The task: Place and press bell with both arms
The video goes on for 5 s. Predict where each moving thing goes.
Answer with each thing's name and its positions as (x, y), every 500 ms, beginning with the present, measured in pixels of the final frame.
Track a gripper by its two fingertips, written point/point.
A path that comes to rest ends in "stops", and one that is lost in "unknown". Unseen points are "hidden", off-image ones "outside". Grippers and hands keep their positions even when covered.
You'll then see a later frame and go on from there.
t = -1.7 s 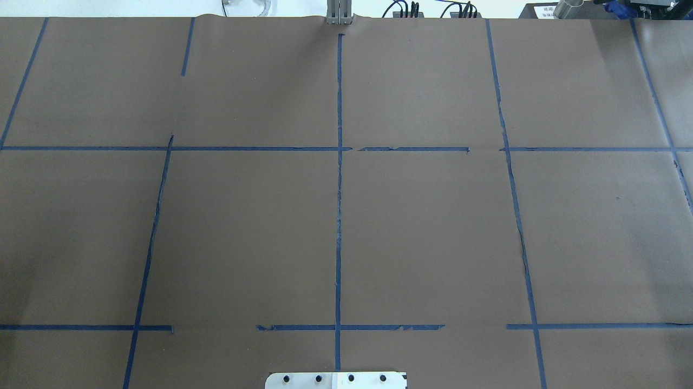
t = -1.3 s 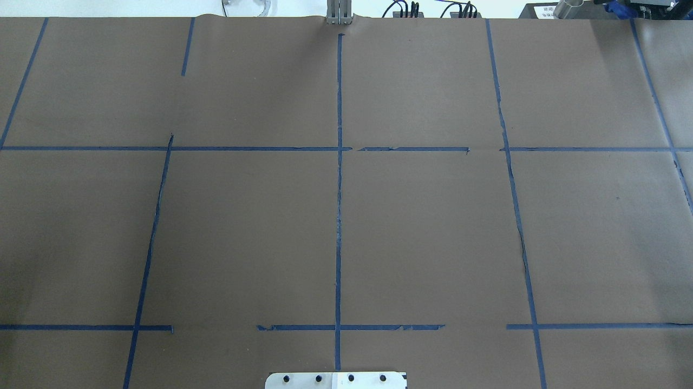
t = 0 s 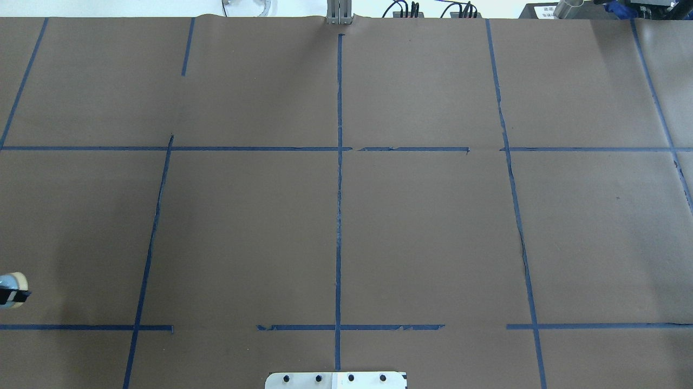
light blue call bell: (11, 290) (84, 257) (202, 234) (265, 220) (329, 207) (345, 198) stops
robot's left gripper: (18, 281)/(39, 288) (106, 238)/(130, 241) (194, 236)/(222, 236) (277, 232)/(307, 228) (320, 211)/(349, 207) (331, 203)/(358, 198) (326, 197)/(353, 192) (328, 201)/(359, 195) (318, 198)/(353, 191) (261, 184)/(304, 173) (183, 185)/(230, 176)
robot's right gripper: outside outside outside outside outside outside outside outside outside outside (582, 169)/(620, 169)

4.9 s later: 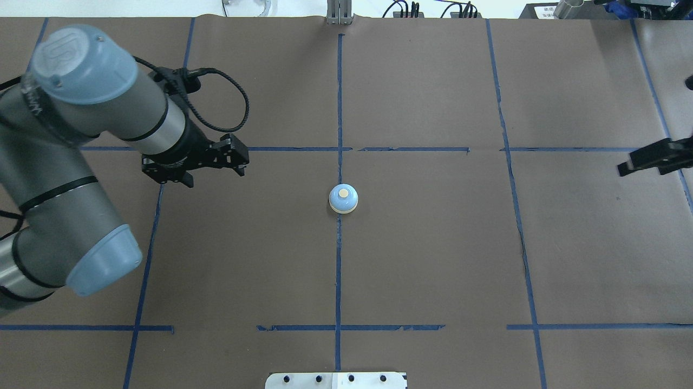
robot's left gripper: (197, 182)/(242, 172) (168, 190)/(216, 181) (162, 195)/(210, 186) (144, 204)/(193, 196) (137, 207)/(187, 200) stops
robot's right gripper: (620, 172)/(658, 170) (458, 192)/(499, 196) (352, 212)/(390, 217) (342, 205)/(354, 207) (339, 197)/(339, 197) (340, 191)/(340, 191) (343, 191)/(343, 191) (344, 194)/(344, 194) (343, 195)/(343, 195) (353, 184)/(353, 184) (416, 188)/(419, 189)

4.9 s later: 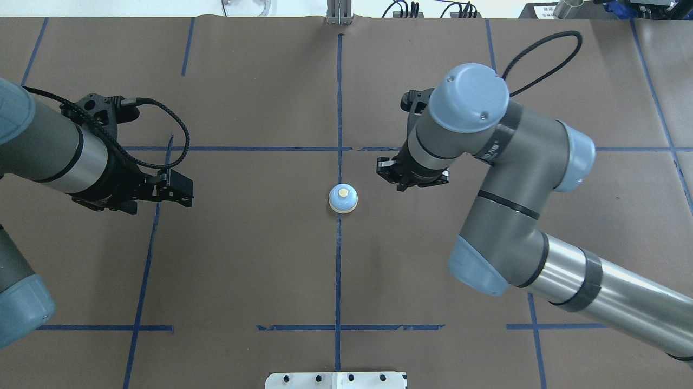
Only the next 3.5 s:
robot's left gripper: (138, 209)/(188, 202) (139, 211)/(189, 206) (52, 187)/(102, 196) outside outside outside outside outside
robot's right gripper: (402, 187)/(402, 187) (470, 178)/(499, 179) (596, 155)/(640, 150) outside outside outside stops

